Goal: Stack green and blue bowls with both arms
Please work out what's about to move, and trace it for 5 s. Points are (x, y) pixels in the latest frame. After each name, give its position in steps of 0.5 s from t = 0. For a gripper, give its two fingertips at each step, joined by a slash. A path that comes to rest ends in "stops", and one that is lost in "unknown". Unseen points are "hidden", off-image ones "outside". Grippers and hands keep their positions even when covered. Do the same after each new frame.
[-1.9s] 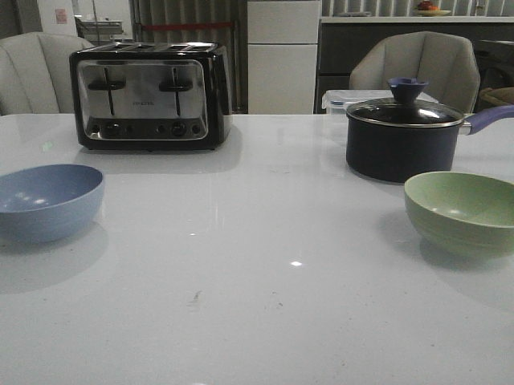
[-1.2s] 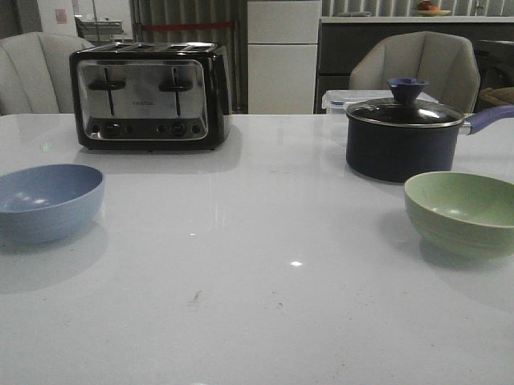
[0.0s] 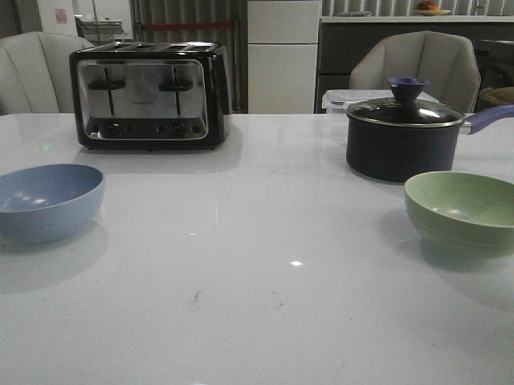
green bowl: (466, 214) (466, 214) (466, 214) (466, 214) (466, 214) (467, 212) (369, 215) (256, 223) (257, 251) stops
robot's right gripper: outside outside outside outside outside outside (426, 158)/(442, 159) (296, 218)/(311, 215) (287, 247)/(316, 241) (274, 125)/(311, 119) (414, 88)/(454, 75)

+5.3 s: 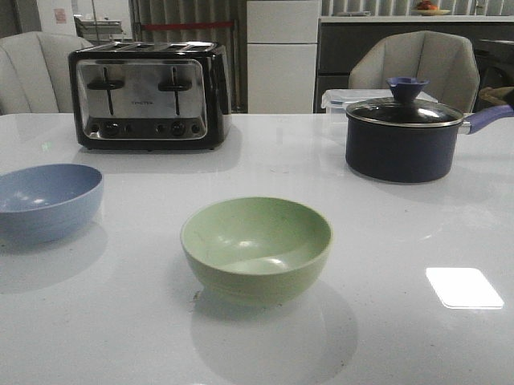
blue bowl: (43, 203) (43, 203) (43, 203) (45, 203) (61, 163) (130, 114) (233, 150) (249, 202) (255, 225) stops
robot's left gripper: outside outside outside/(12, 200) outside/(23, 217) (3, 193)/(14, 193) (103, 88)/(112, 88) (194, 144)/(202, 145) (218, 200)/(229, 202) (213, 184)/(244, 188) (143, 29)/(175, 24) outside

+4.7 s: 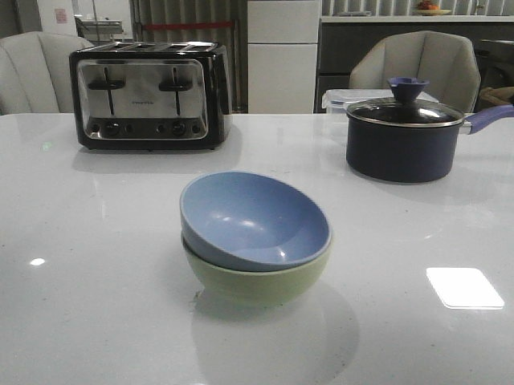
robot's left gripper: (26, 11)/(53, 12) outside outside outside outside outside outside outside stops
robot's right gripper: (504, 136)/outside (503, 129)/outside outside outside outside outside outside outside outside outside outside

